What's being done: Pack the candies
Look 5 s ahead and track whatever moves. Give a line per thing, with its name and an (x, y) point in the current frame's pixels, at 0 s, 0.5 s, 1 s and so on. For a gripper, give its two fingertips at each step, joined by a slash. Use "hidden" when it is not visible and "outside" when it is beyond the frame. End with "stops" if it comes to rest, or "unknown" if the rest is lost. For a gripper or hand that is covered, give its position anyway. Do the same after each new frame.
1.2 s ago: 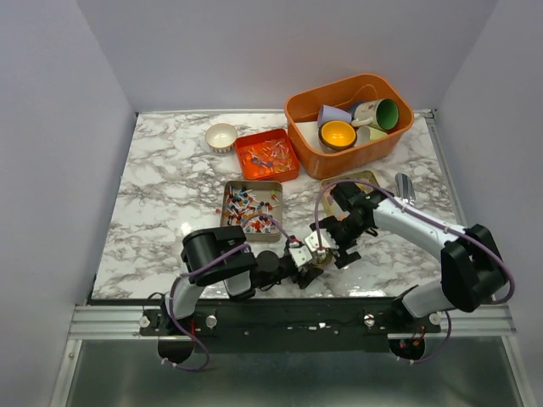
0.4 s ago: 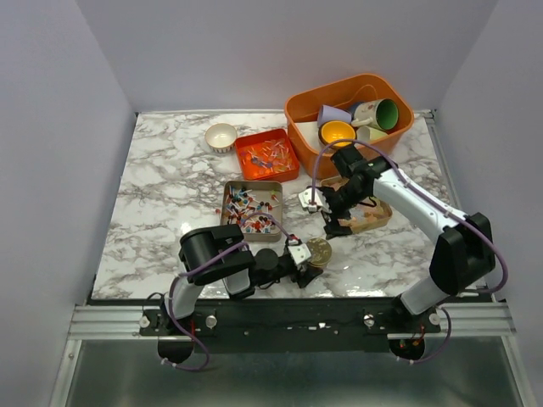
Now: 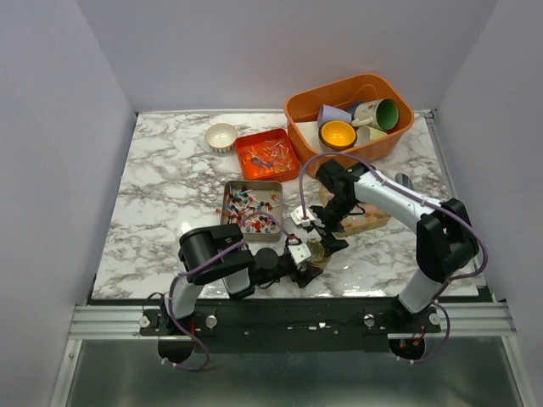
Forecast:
robot's right gripper: (324, 256)/(308, 233) (340, 267)/(325, 242) (344, 269)/(333, 241) (317, 248)/(305, 223) (327, 264)/(315, 240) (348, 279)/(337, 251) (321, 249)/(313, 223) (323, 262)/(310, 238) (331, 268)/(318, 241) (336, 269)/(327, 242) (339, 245)/(338, 218)

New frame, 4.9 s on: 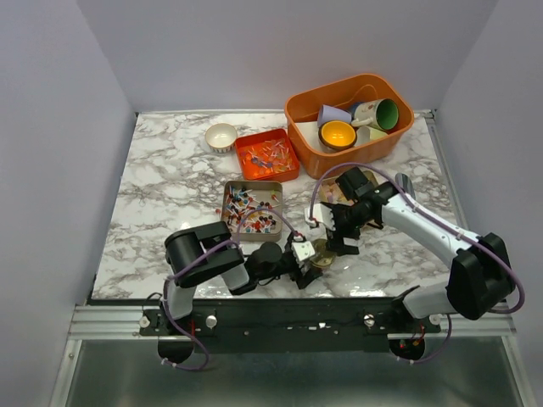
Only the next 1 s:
robot's left gripper: (311, 248)/(322, 272) (297, 245)/(304, 274) (228, 151)/(254, 166)
robot's right gripper: (337, 254)/(332, 226) (362, 192)/(381, 170) (387, 198)/(418, 188)

